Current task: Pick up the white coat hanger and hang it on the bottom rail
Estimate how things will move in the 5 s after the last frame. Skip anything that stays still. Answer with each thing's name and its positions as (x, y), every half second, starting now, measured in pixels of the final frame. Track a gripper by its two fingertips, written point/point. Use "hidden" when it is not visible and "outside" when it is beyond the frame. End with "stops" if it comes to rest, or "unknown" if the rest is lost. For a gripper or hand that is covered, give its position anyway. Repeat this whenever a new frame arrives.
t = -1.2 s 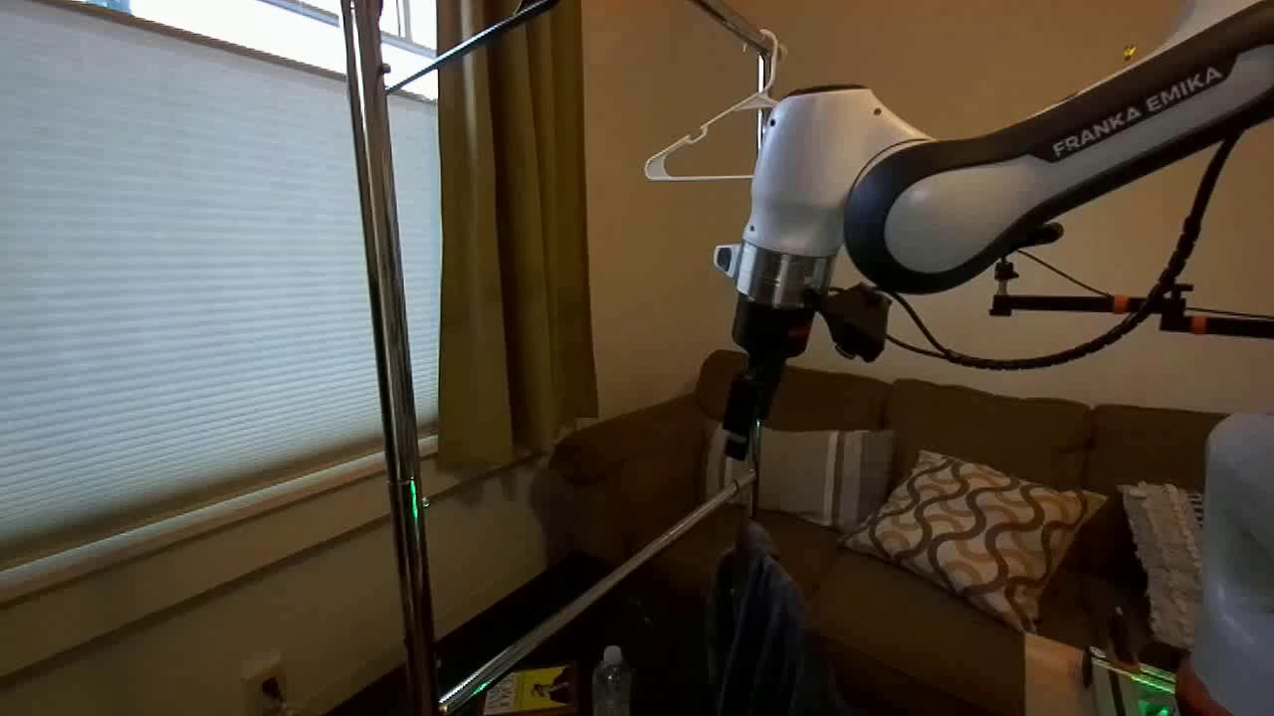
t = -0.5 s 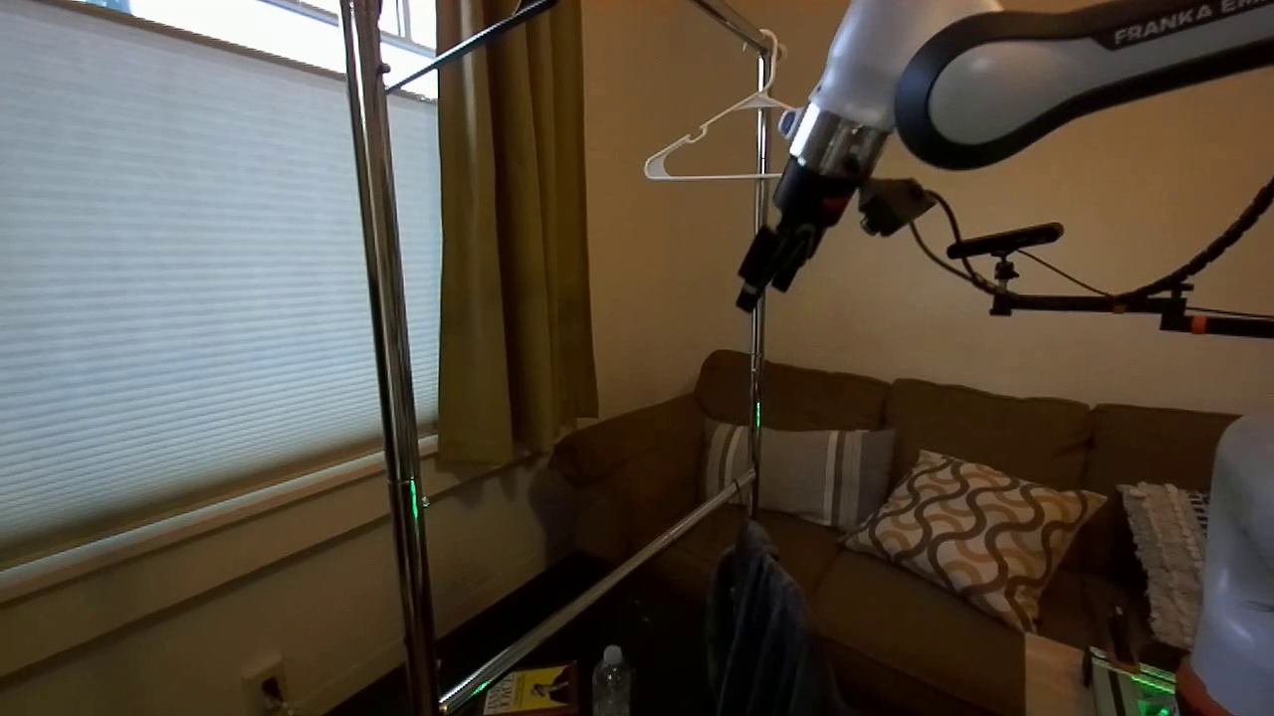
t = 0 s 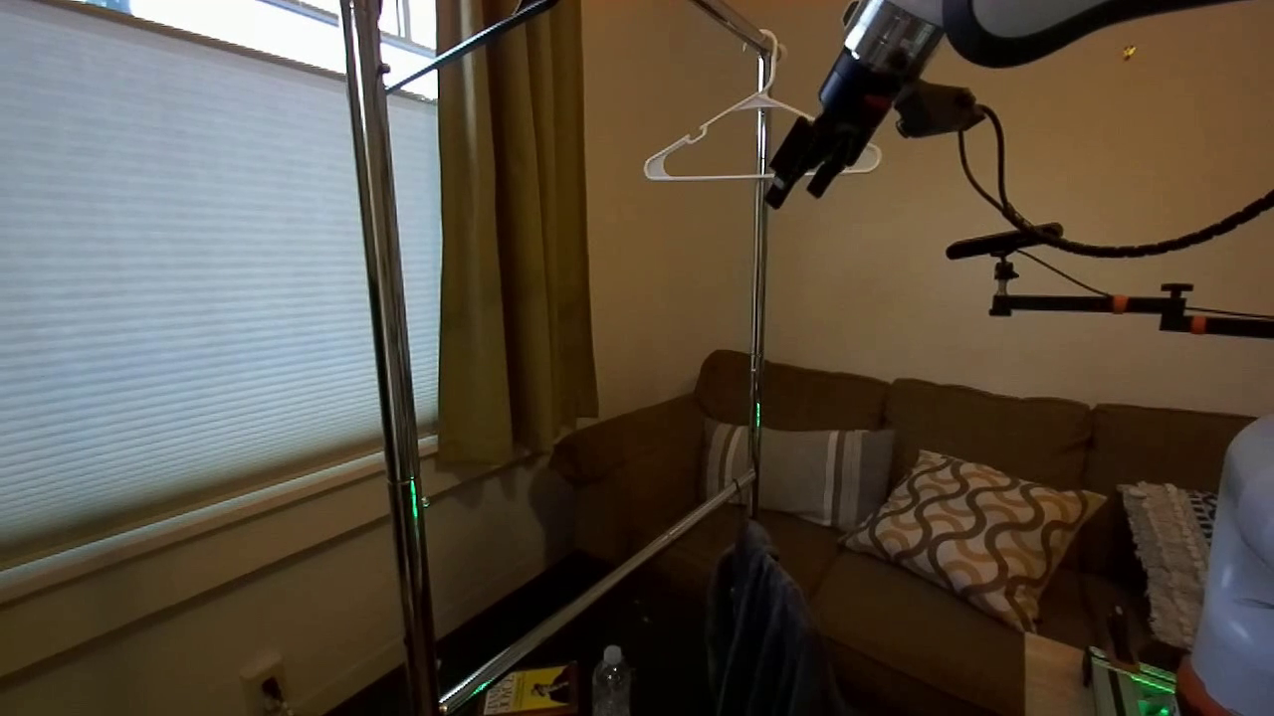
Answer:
white coat hanger: (762, 133) (762, 133) (762, 133) (762, 133) (762, 133) (762, 133) (760, 132) (758, 130) (755, 128) (791, 185) (832, 253)
gripper: (810, 195)/(772, 207) (808, 193)/(769, 205) (849, 99)/(805, 96) (916, 62)/(871, 65) (929, 81)/(888, 81) (932, 128)/(896, 122) (892, 156)/(863, 148) (864, 161)/(856, 156) (846, 154)/(844, 153) (859, 78)/(858, 76) (905, 161)/(905, 161)

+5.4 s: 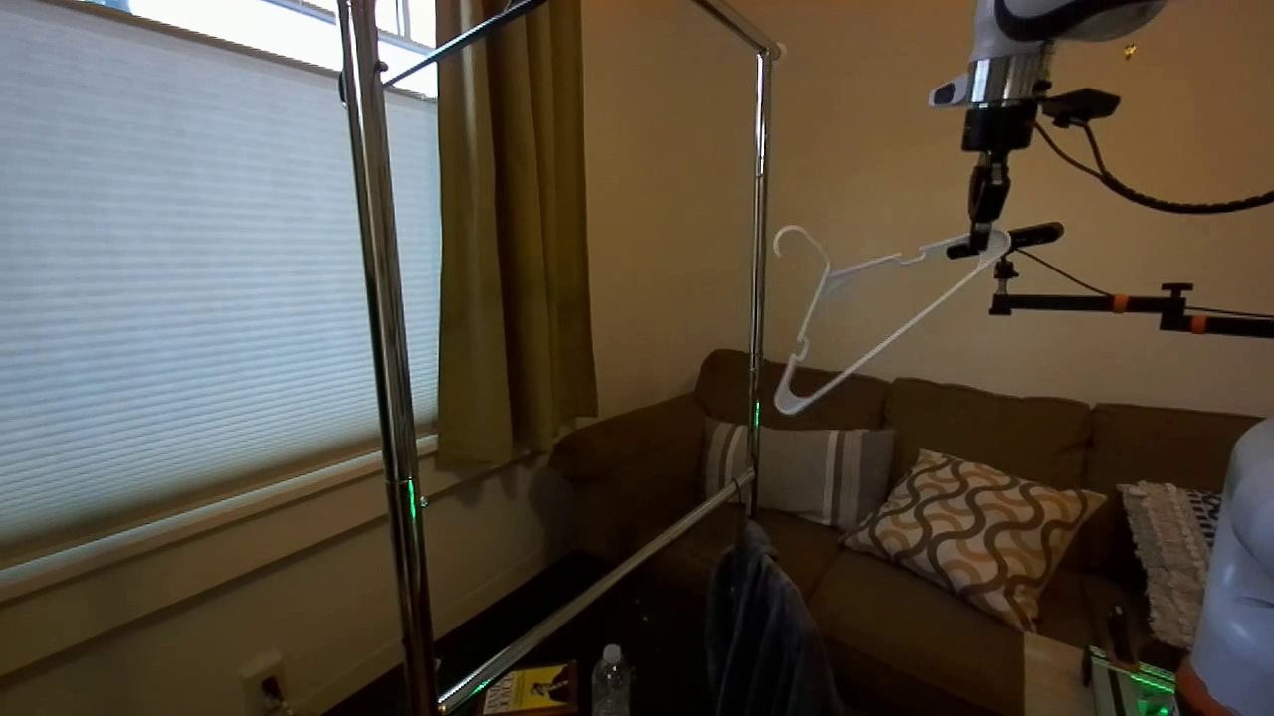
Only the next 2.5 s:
white coat hanger: (866, 306) (911, 377) (943, 440) (893, 460) (843, 479) (816, 489)
gripper: (978, 248)/(979, 249) (1063, 349)/(1064, 350) (1045, 364)/(1045, 365) (951, 413)/(951, 415) (927, 423)/(927, 425) (868, 450)/(866, 452)

